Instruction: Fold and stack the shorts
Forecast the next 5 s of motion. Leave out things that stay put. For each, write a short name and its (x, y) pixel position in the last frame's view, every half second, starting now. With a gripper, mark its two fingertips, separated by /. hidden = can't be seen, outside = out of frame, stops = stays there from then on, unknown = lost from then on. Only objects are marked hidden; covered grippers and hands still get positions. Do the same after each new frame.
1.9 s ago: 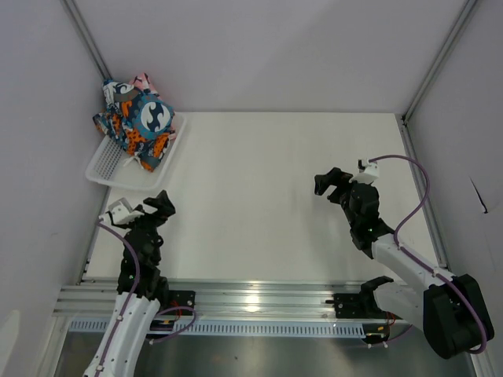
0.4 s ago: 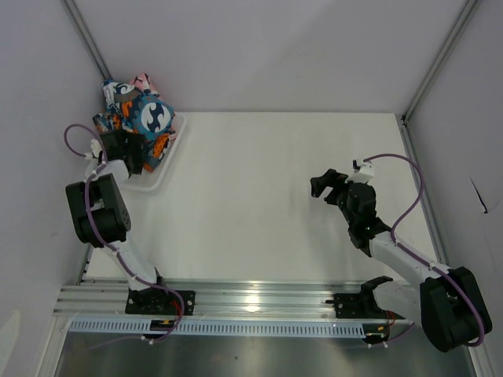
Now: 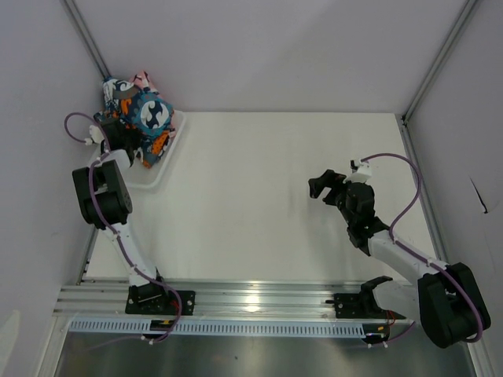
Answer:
teal and orange patterned shorts: (139, 120) (141, 118) (141, 108) (164, 77) (190, 141) (231, 166) (265, 187) (267, 199) (267, 199) (268, 200) (273, 205)
robot's left gripper: (140, 132)/(140, 131) (135, 116)/(135, 116) (122, 69)/(122, 69) (127, 12)/(127, 12) (156, 77)/(156, 77) (248, 111)/(248, 111) (220, 130)/(251, 130) (203, 165)/(233, 164) (183, 181)/(209, 173) (188, 192)/(211, 183) (202, 200)/(221, 191)
robot's right gripper: (310, 180)/(332, 185) (309, 180)/(331, 185) (308, 180)/(330, 184) (308, 180)/(330, 184) (308, 180)/(330, 184) (309, 177)/(331, 181) (299, 183)/(320, 181) (265, 205)/(282, 192) (245, 222)/(257, 205) (259, 216)/(259, 216) (271, 206)/(271, 206)

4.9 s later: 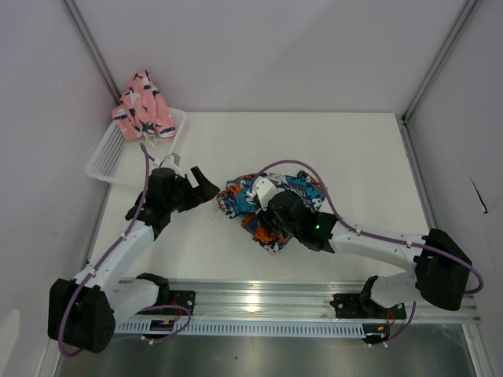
teal and orange patterned shorts: (272, 205) (278, 206) (279, 206) (279, 206) (279, 206) (272, 205) (253, 202) (240, 200) (236, 200) (231, 188) (225, 176)
robot's left gripper: (197, 198)/(218, 189) (212, 200)/(228, 195) (221, 212)/(231, 210) (226, 212)/(234, 209) (236, 207)/(240, 204) (237, 199)/(237, 199) (213, 166)/(213, 166) (207, 169)/(207, 169) (204, 166)/(204, 166) (201, 156)/(201, 156) (183, 103)/(183, 103)
robot's right gripper: (266, 209)/(266, 209) (282, 207)/(282, 207) (280, 205)/(280, 205) (279, 207)/(279, 207) (279, 207)/(279, 207) (281, 207)/(281, 207) (271, 210)/(284, 200) (269, 227)/(282, 216) (273, 230)/(284, 222) (280, 217)/(280, 217) (289, 178)/(289, 178)

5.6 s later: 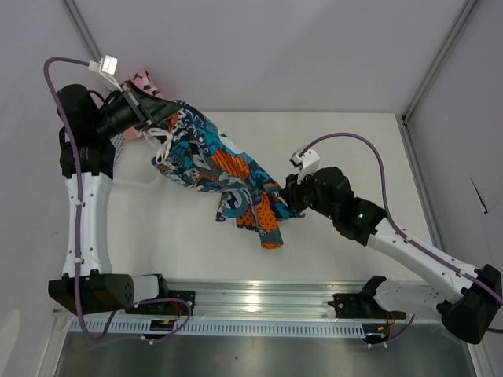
teal and orange patterned shorts: (219, 170) (201, 162) (200, 163) (197, 164) (199, 171) (208, 187) (236, 198) (264, 208) (273, 211) stops
robot's left gripper: (180, 105)/(180, 105) (178, 105)/(178, 105) (177, 106)/(177, 106) (177, 108)/(177, 108) (177, 110)/(177, 110) (165, 112)/(165, 112) (185, 146)/(201, 132) (184, 151)/(205, 142) (202, 175)/(223, 167) stops
robot's right gripper: (280, 192)/(285, 190) (262, 216)/(282, 200) (246, 218)/(267, 202) (227, 189)/(252, 175) (238, 182)/(238, 182) (255, 201)/(255, 201) (289, 172)/(309, 173) (289, 195)/(307, 191) (274, 224)/(290, 214) (287, 209)/(288, 209) (323, 200)/(326, 200)

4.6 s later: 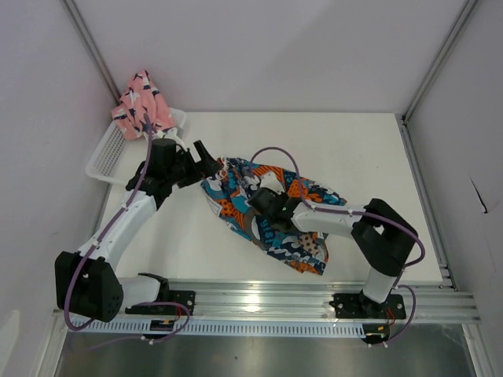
robot's right gripper: (290, 207)/(290, 207) (322, 201)/(328, 202) (323, 196)/(332, 200) (321, 195)/(329, 199) (312, 201)/(324, 207) (307, 220)/(315, 229) (311, 215)/(318, 225) (312, 210)/(316, 220) (309, 215)/(313, 225) (316, 218)/(318, 227) (315, 215)/(316, 218)

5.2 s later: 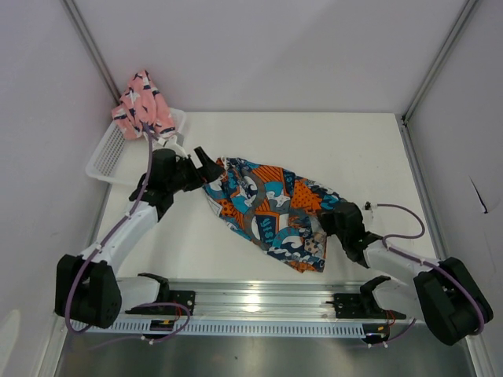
teal and orange patterned shorts: (273, 211) (274, 211) (276, 213) (273, 214) (272, 216) (274, 220) (267, 218) (257, 214) (249, 211) stops
robot's left gripper: (204, 178)/(223, 169) (215, 172)/(232, 164) (228, 176)/(245, 169) (222, 197)/(222, 197) (193, 209)/(193, 209) (196, 221)/(196, 221) (196, 185)/(196, 185) (197, 173)/(197, 173) (180, 168)/(180, 168) stops
robot's right gripper: (318, 210)/(318, 210) (335, 199)/(335, 199) (327, 208)/(327, 208) (330, 204)/(330, 204) (338, 204)/(338, 204) (341, 206)/(341, 206) (335, 180)/(338, 184) (318, 188)/(328, 196) (298, 222)/(310, 222) (297, 238)/(308, 238) (293, 242)/(303, 242)

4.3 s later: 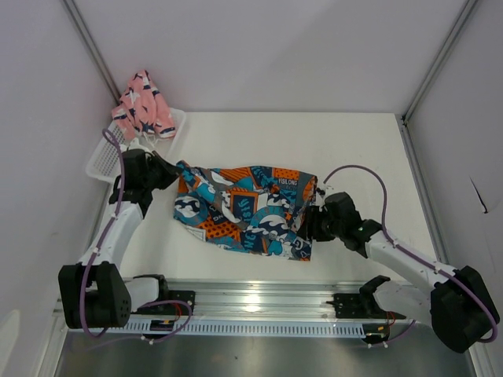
robot's left gripper: (181, 170)/(181, 170) (180, 171)/(180, 171) (180, 173)/(180, 173) (184, 173)/(184, 173) (181, 175)/(181, 175) (177, 168)/(177, 168) (181, 195)/(181, 195) (176, 228)/(192, 213) (171, 222)/(188, 204) (174, 223)/(189, 204) (182, 222)/(188, 215)
robot's right gripper: (298, 233)/(310, 233) (294, 241)/(305, 241) (289, 243)/(297, 243) (291, 240)/(291, 240) (304, 220)/(304, 220) (320, 185)/(320, 185) (321, 209)/(321, 209) (322, 225)/(322, 225) (320, 232)/(320, 232) stops

